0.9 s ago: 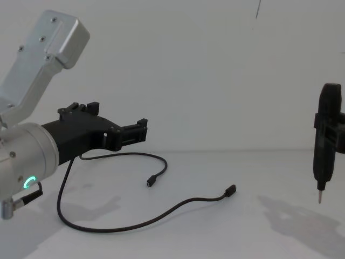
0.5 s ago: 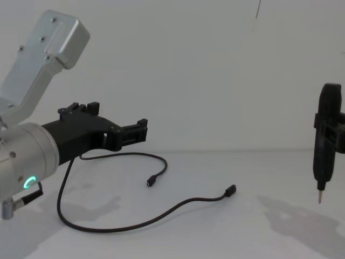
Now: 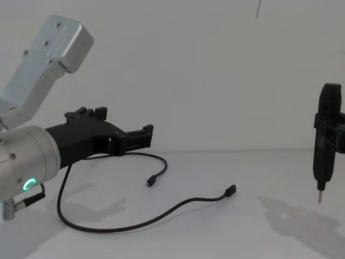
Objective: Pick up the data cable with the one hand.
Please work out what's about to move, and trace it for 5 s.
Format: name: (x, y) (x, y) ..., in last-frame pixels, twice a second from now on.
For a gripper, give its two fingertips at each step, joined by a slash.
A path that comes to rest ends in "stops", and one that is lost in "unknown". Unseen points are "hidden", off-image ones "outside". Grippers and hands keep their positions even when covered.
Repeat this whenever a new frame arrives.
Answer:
black data cable: (133, 192) (133, 192) (133, 192) (133, 192) (133, 192) (133, 192) (135, 192) (137, 191) (140, 185) (138, 183) (137, 182)
black test pen: (326, 138) (326, 138) (326, 138) (326, 138) (326, 138) (326, 138) (326, 138) (326, 138) (326, 138) (324, 132) (311, 119)
left gripper: (149, 133)/(102, 114) (167, 161)/(126, 140) (189, 197)/(152, 174) (201, 207)/(165, 182) (208, 206)/(172, 182) (213, 212)/(184, 193) (206, 210)/(193, 201) (203, 203)/(199, 199) (204, 183)/(199, 180) (199, 175)/(195, 171) (196, 172)/(192, 167)
right gripper: (319, 121)/(329, 118) (319, 121)/(329, 118) (319, 121)/(329, 118) (319, 121)/(329, 118) (319, 121)/(329, 118) (319, 121)/(329, 118) (319, 121)/(329, 118) (319, 121)/(329, 118) (319, 121)/(329, 118) (316, 116)/(328, 113) (304, 102)/(316, 101)

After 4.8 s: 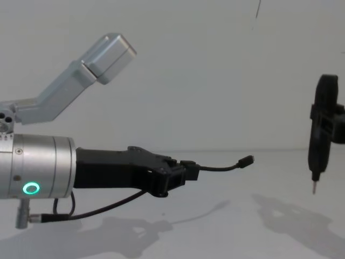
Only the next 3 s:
black test pen: (322, 128) (295, 104) (276, 89) (275, 92) (276, 96) (272, 98) (271, 95)
right gripper: (315, 112)/(327, 110) (288, 87)/(300, 86) (270, 72)/(281, 73) (269, 74)/(280, 75) (270, 78)/(281, 80) (266, 80)/(277, 81) (265, 77)/(277, 78)

